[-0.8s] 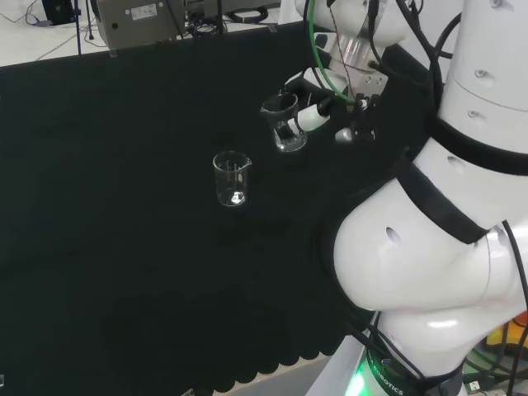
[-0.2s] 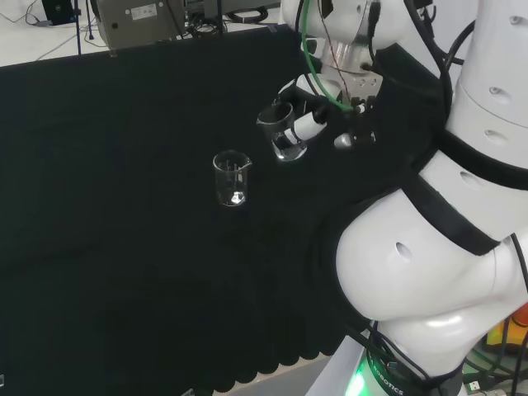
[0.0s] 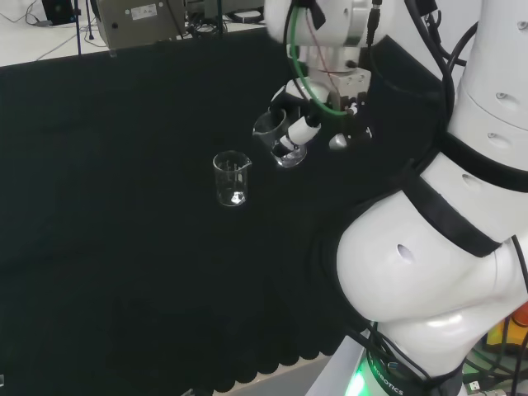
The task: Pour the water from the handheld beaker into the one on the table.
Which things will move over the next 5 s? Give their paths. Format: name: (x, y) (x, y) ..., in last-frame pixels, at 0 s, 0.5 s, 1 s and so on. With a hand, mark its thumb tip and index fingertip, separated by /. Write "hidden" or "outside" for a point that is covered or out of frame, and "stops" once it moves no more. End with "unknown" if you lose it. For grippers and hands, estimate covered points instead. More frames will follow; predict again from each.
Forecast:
clear glass beaker: (280, 139) (228, 135) (245, 122) (270, 123) (280, 134) (273, 138) (267, 144) (265, 143) hidden hidden hidden
white five-fingered robot hand: (277, 152)/(271, 113) (229, 153)/(210, 112) (245, 138)/(230, 100) (268, 138)/(259, 101) (277, 149)/(270, 112) (271, 154)/(264, 117) (265, 159)/(261, 123) (263, 160)/(260, 124) (260, 161)/(259, 126) stops

